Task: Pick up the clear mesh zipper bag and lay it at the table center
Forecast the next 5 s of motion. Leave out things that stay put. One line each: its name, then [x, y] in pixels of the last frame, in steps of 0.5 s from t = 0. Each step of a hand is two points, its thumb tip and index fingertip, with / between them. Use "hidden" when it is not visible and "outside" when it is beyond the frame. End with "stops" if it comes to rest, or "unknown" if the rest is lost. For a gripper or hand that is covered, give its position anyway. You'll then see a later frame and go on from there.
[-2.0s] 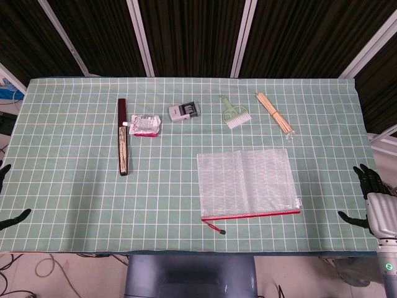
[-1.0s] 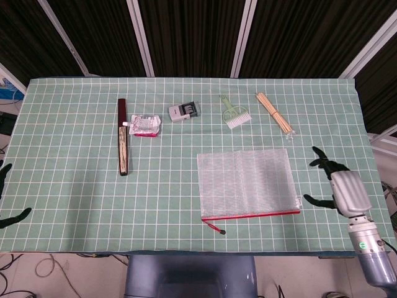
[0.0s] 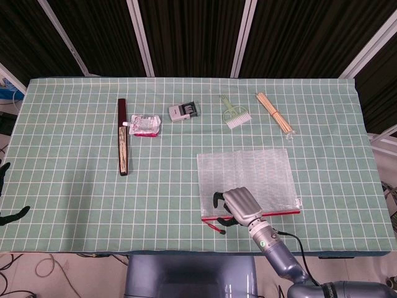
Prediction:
clear mesh bag with red zipper: [246, 184] [246, 184] [246, 184] [246, 184] [246, 184] [246, 184] [246, 184] [247, 183] [247, 177] [245, 174] [239, 175]
left robot hand: [29, 207]/[10, 163] [29, 207]/[10, 162] [29, 206]/[9, 162] [29, 206]/[9, 162] [29, 206]/[9, 162] [29, 206]/[9, 161] [29, 206]/[9, 161] [37, 196]/[19, 151] [83, 173]/[81, 129] [132, 160]/[145, 130] [170, 166]/[182, 146]
right robot hand: [218, 219]/[216, 207] [216, 228]/[215, 217] [215, 231]/[215, 222] [216, 233]/[216, 225] [217, 231]/[218, 226] [218, 230]/[218, 227] [220, 226]/[220, 223] [218, 209]/[216, 206] [210, 187]/[208, 184] [204, 176]/[202, 172] [199, 173]/[197, 170]

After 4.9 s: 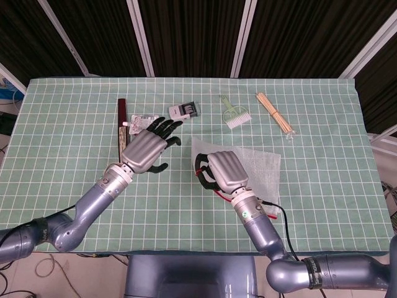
clear mesh bag with red zipper: [239, 174] [239, 175] [239, 176] [239, 176] [239, 176] [239, 176] [239, 176] [238, 175] [234, 173] [227, 166] [220, 158]
left robot hand: [167, 165]/[180, 145] [181, 172]/[191, 154] [191, 177]/[198, 160] [195, 178]/[201, 163] [197, 178]/[202, 165] [199, 176]/[202, 167] [199, 172]/[201, 167] [199, 168]/[201, 165] [200, 160]/[202, 158] [201, 152]/[202, 150] [191, 143]/[193, 140]
right robot hand: [199, 173]/[197, 170] [200, 174]/[198, 170] [200, 174]/[198, 171] [202, 175]/[200, 171] [202, 175]/[200, 172] [203, 175]/[201, 172] [207, 174]/[206, 171] [212, 174]/[211, 171] [216, 175]/[215, 172] [219, 176]/[218, 172] [234, 171]/[233, 167]

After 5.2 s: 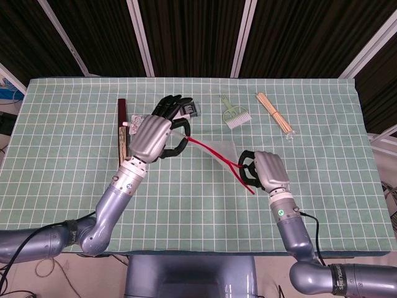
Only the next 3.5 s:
clear mesh bag with red zipper: [217, 155] [209, 146] [198, 142] [195, 151] [202, 189] stops
left robot hand: [187, 138]/[189, 135] [161, 132]/[163, 129] [142, 129]/[144, 125] [145, 140]/[145, 130] [130, 159]/[132, 126] [86, 179]/[83, 134] [29, 206]/[14, 161] [20, 206]/[0, 163]
right robot hand: [241, 168]/[240, 165] [266, 160]/[265, 157] [279, 156]/[277, 153] [279, 156]/[278, 153] [278, 170]/[287, 144] [296, 185]/[308, 140] [335, 205]/[349, 160] [344, 206]/[363, 162]

